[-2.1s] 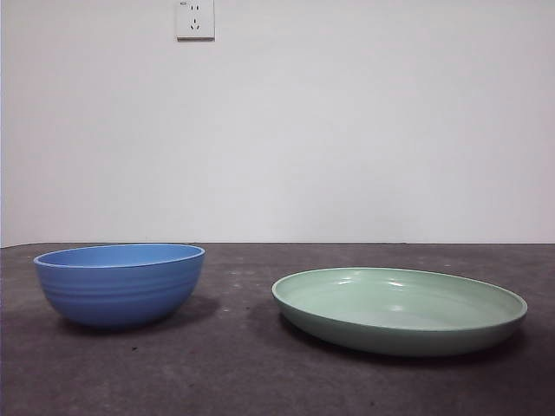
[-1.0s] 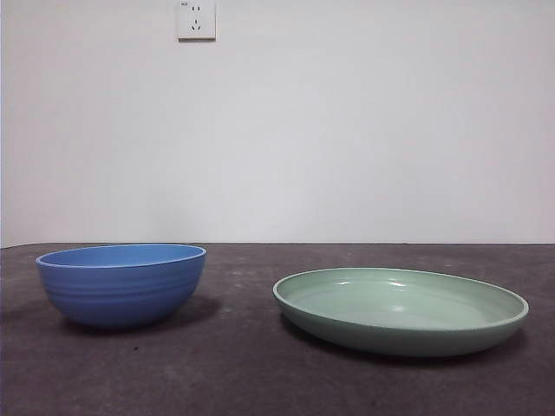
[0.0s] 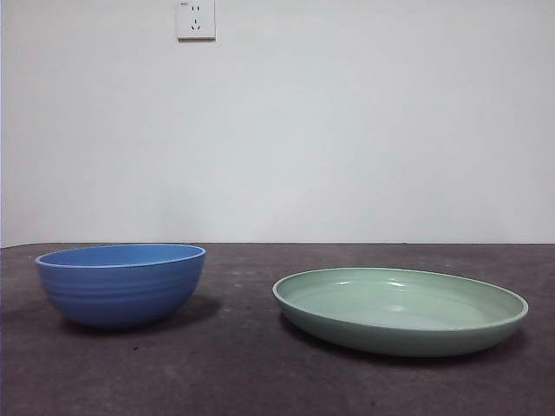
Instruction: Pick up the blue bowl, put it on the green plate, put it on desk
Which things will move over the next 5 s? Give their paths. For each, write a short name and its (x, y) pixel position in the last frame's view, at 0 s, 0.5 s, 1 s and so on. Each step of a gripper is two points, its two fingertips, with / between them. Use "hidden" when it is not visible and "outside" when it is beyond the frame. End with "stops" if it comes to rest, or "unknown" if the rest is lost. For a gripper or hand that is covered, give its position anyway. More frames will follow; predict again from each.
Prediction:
blue bowl: (120, 286) (120, 286) (120, 286) (120, 286) (120, 286) (121, 283) (129, 269) (197, 215) (313, 213) (402, 242) (402, 272)
left gripper: outside (17, 17)/(87, 0) (23, 57)/(96, 4) (32, 172)/(111, 113) (35, 270)/(117, 226) (43, 294)/(104, 265) (57, 272)/(71, 268) (134, 225)/(145, 220) (247, 217)/(256, 213) (329, 241)/(338, 237) (320, 259)/(344, 252)

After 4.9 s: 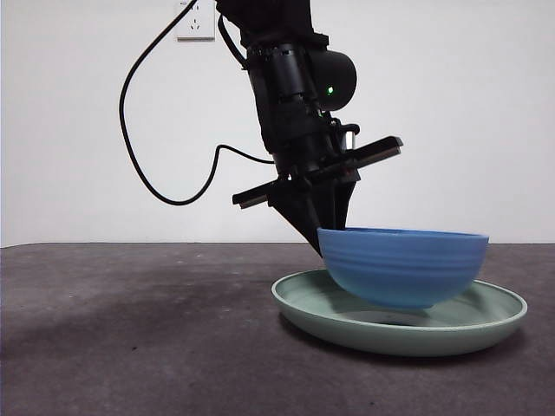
blue bowl: (403, 269) (398, 280) (398, 283) stops
left gripper: (328, 262)/(337, 258) (299, 251)/(361, 236) (290, 182)/(361, 156) outside outside outside outside outside outside outside outside
right gripper: outside outside outside outside outside outside outside (523, 194)/(553, 212) (493, 264)/(553, 281) (472, 300)/(522, 312) (482, 312)/(494, 311)

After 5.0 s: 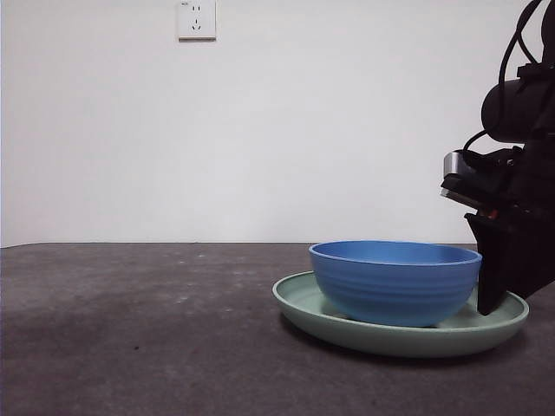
blue bowl: (395, 283) (377, 272) (287, 217) (246, 273) (251, 278) stops
green plate: (400, 312) (387, 302) (292, 244) (249, 302) (251, 308) stops
right gripper: (483, 313)/(494, 312) (465, 282)/(475, 283) (375, 231)/(384, 232) (341, 288)/(351, 290) (341, 298)/(352, 299) (386, 155)/(449, 180) outside outside outside outside outside

